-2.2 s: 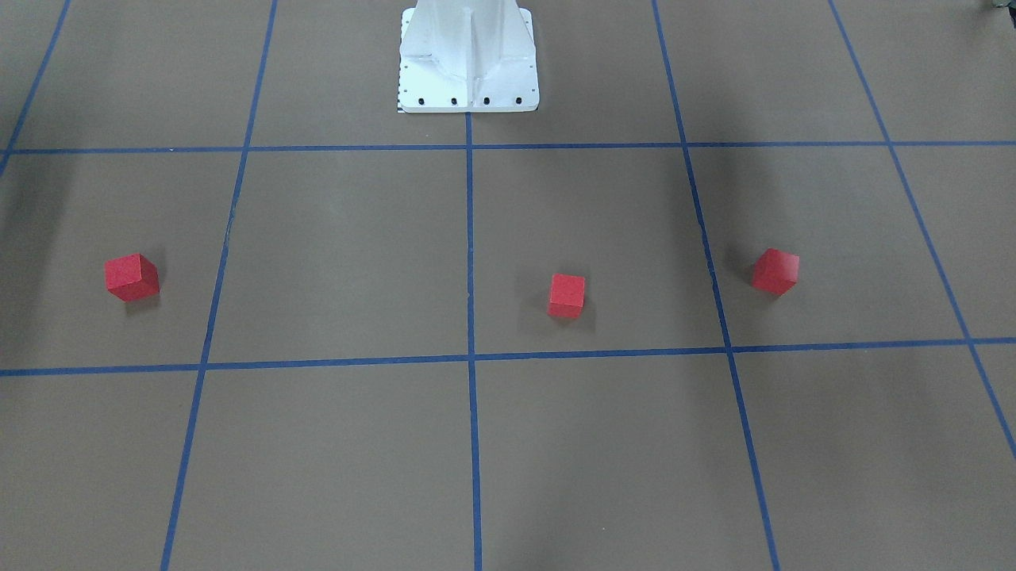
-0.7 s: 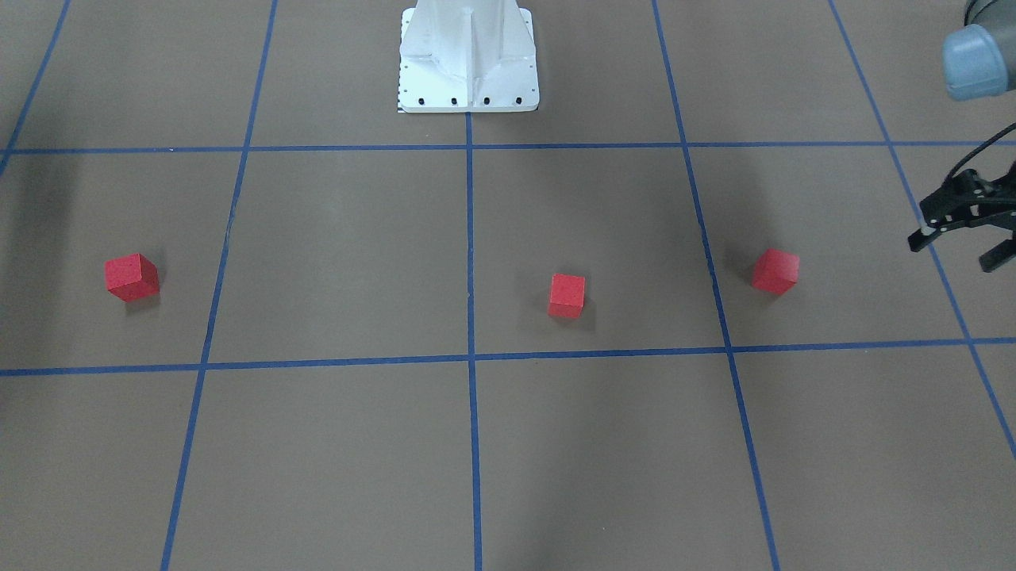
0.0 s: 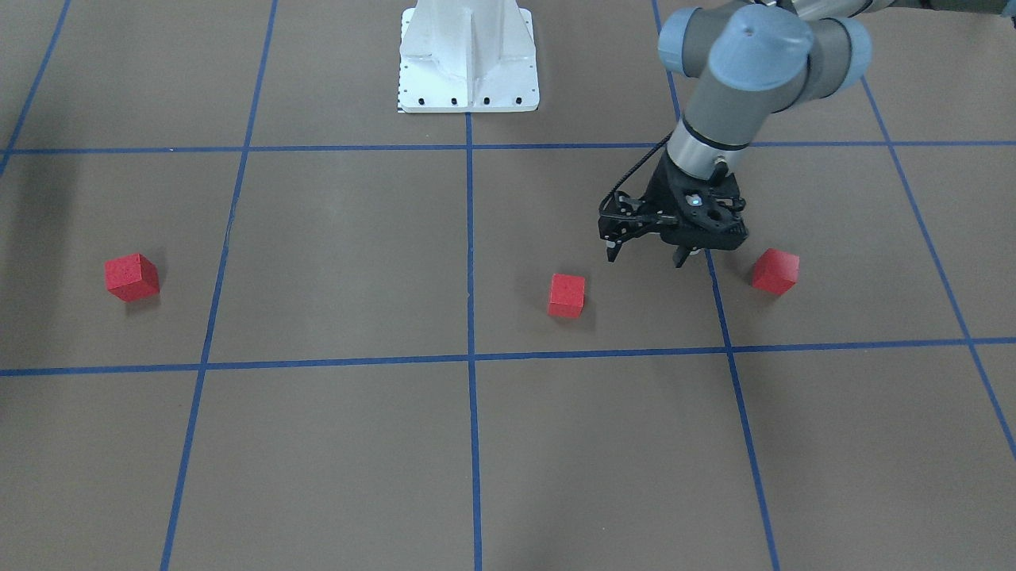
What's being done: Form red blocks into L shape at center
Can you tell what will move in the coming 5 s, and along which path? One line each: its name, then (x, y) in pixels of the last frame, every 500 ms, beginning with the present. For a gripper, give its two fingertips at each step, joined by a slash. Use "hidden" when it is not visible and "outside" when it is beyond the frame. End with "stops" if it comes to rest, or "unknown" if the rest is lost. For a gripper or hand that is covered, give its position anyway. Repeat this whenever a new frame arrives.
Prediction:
red cube: (567, 295) (567, 295) (566, 295) (561, 297) (555, 298) (529, 307) (499, 317) (480, 323) (478, 321) (475, 316) (475, 312)
robot's left gripper: (675, 266)/(614, 260) (603, 293)/(546, 286) (596, 299)/(541, 293) (586, 294)/(535, 288) (569, 295)/(537, 292) (530, 303)/(497, 301) (497, 318)/(463, 317) (497, 318)/(464, 318) (494, 315)/(461, 315) stops

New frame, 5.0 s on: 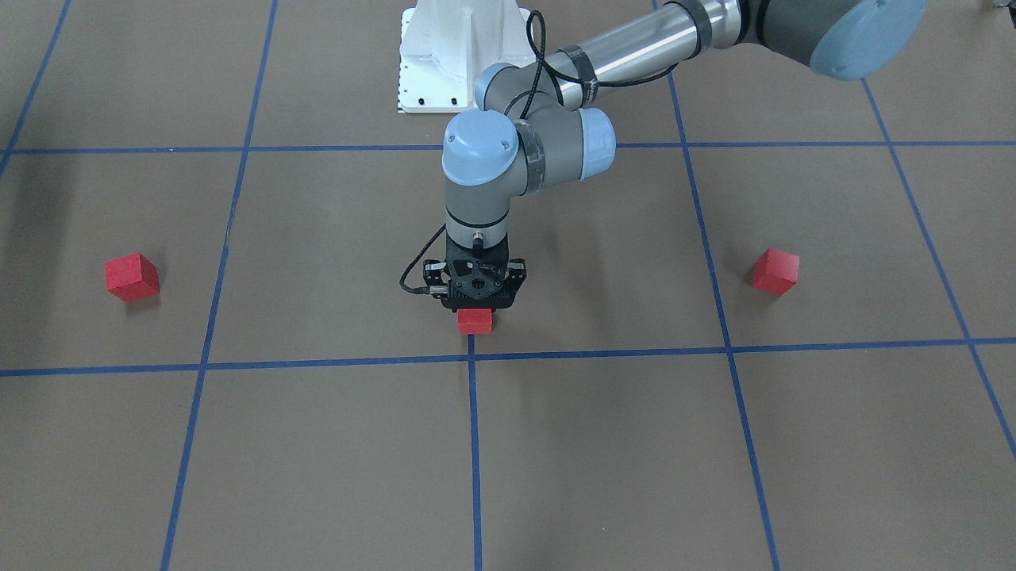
red cube: (132, 278) (132, 278) (132, 278) (132, 278) (132, 278) (132, 278) (132, 278) (134, 279) (205, 263) (330, 232) (401, 231)
robot's left gripper: (490, 309)/(457, 310) (495, 310)/(445, 309) (509, 317)/(449, 317) (629, 315)/(566, 313) (726, 305)/(662, 299) (731, 305)/(667, 299) (732, 306)/(669, 300) (735, 304)/(672, 299) (777, 305)/(713, 299) (889, 307)/(822, 297) (969, 311)/(902, 299)
robot's right gripper: outside outside outside outside (86, 267)/(19, 288) (144, 257)/(84, 280) (157, 258)/(100, 279) (156, 261)/(108, 279) (158, 269)/(125, 282) (280, 236)/(245, 249) (448, 206)/(415, 214)

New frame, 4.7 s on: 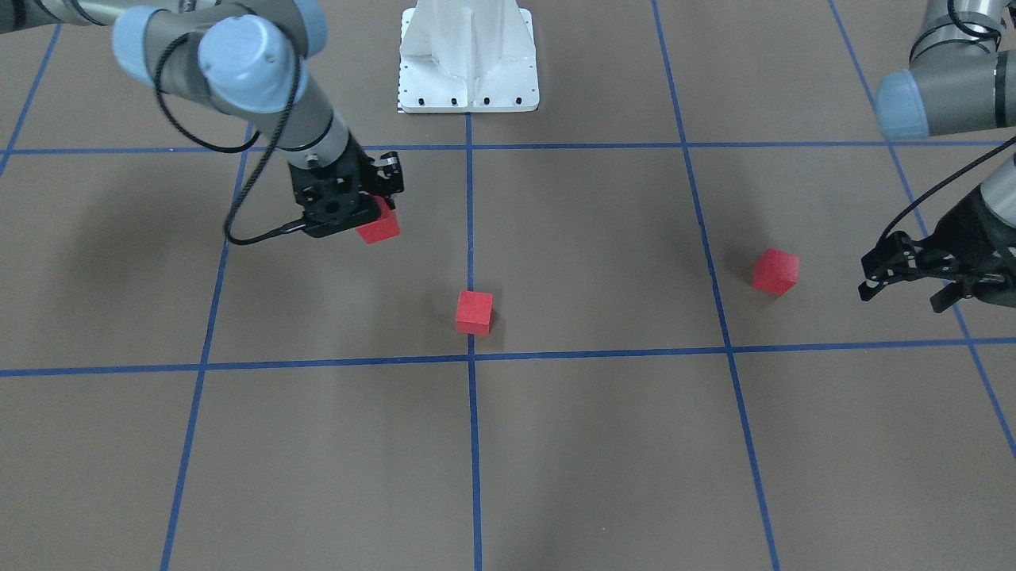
red cube: (376, 220) (415, 237) (455, 253) (483, 267) (478, 273) (474, 280) stops
robot's left gripper: (932, 307)/(864, 296) (977, 312)/(911, 301) (980, 314)/(915, 304) (979, 314)/(914, 304) (979, 314)/(914, 304) (979, 314)/(914, 304) (979, 314)/(914, 305) (979, 314)/(914, 305) (972, 314)/(909, 308) (899, 301)/(845, 299) (823, 280)/(768, 271)
robot's right gripper: (352, 215)/(318, 227) (487, 219)/(454, 224) (512, 246)/(480, 248) (499, 262)/(467, 263) (492, 273)/(460, 274) (489, 278)/(456, 279) (488, 279)/(455, 281) (495, 277)/(450, 280) (497, 281)/(440, 284) (462, 291)/(402, 294) (410, 289)/(347, 294)

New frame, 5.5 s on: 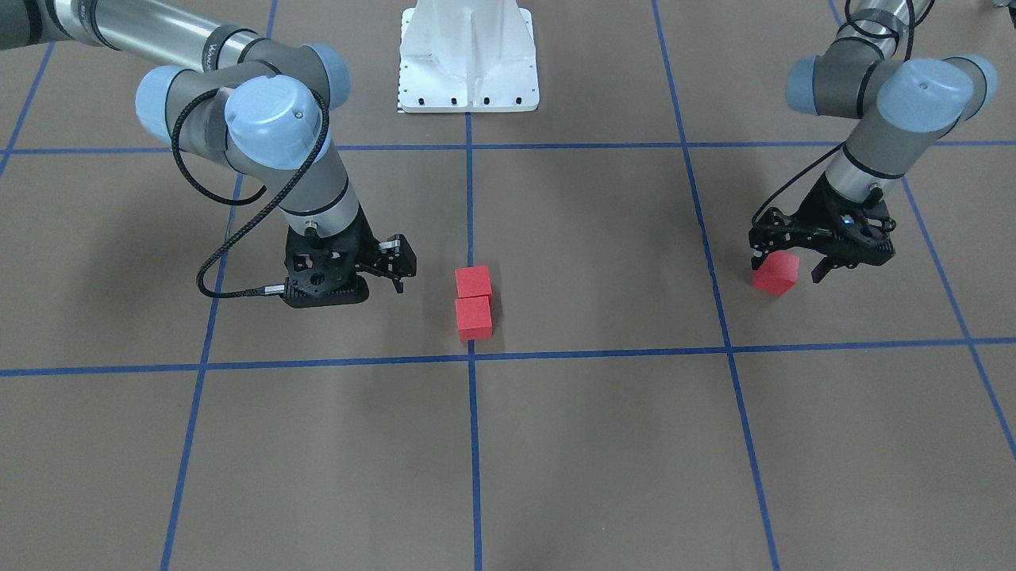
red cube: (775, 271) (775, 271) (774, 271) (772, 271) (752, 281) (725, 294) (685, 307) (597, 321) (562, 324) (543, 322) (528, 318)
robot's left gripper: (813, 279)/(757, 267) (811, 278)/(757, 265) (805, 279)/(752, 268) (790, 279)/(753, 271) (788, 288)/(755, 284) (744, 299)/(713, 310) (671, 306)/(651, 331) (588, 310)/(581, 342) (560, 316)/(559, 348) (538, 306)/(539, 338) (524, 302)/(525, 334)
robot's right gripper: (399, 291)/(336, 296) (394, 292)/(332, 297) (393, 292)/(330, 297) (393, 292)/(331, 297) (394, 292)/(331, 297) (387, 292)/(323, 297) (365, 289)/(301, 296) (296, 300)/(229, 314) (257, 298)/(191, 316) stops

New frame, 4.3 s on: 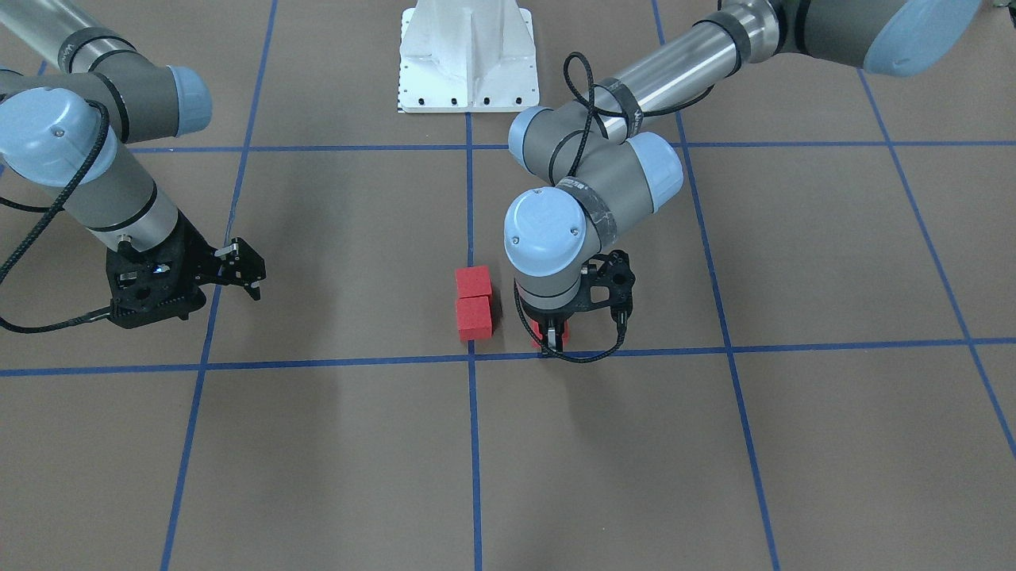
red cube: (549, 324) (535, 320) (520, 316) (512, 314) stops
robot's left gripper: (548, 310)/(549, 342) (529, 302)/(530, 334) (518, 302)/(519, 334) (512, 298)/(513, 329) (512, 297)/(513, 328) (512, 288)/(513, 336) (532, 280)/(535, 335) (601, 265)/(588, 321) (736, 265)/(695, 306) (893, 282)/(831, 304) outside/(983, 261)
robot's right gripper: (256, 297)/(191, 315) (256, 298)/(191, 316) (257, 298)/(191, 316) (258, 298)/(192, 316) (258, 298)/(192, 317) (255, 300)/(189, 318) (254, 301)/(187, 319) (253, 300)/(186, 319) (176, 317)/(104, 329) (38, 312)/outside outside

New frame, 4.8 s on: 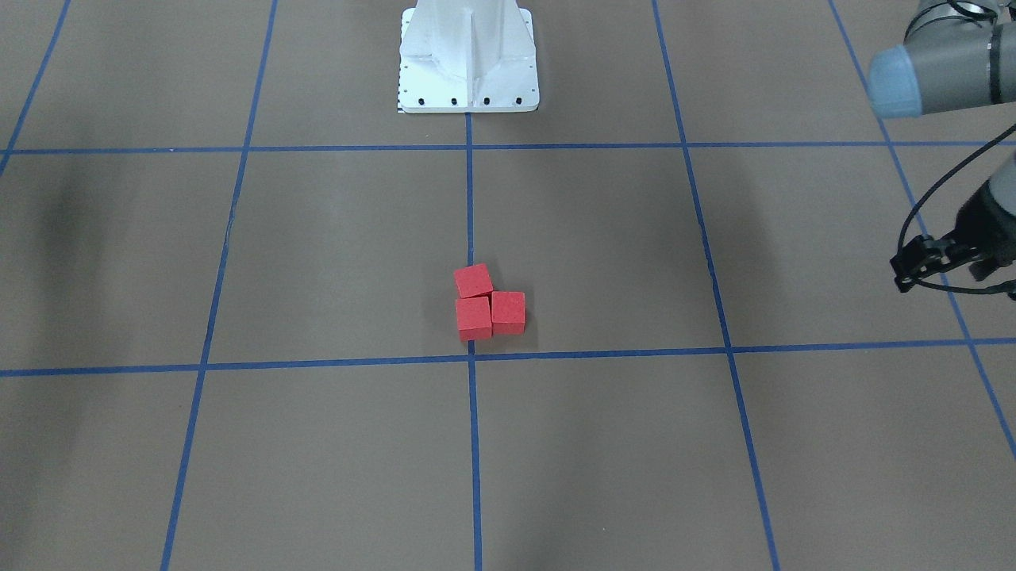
robot's left gripper: (1008, 271)/(935, 277) outside outside outside outside stops

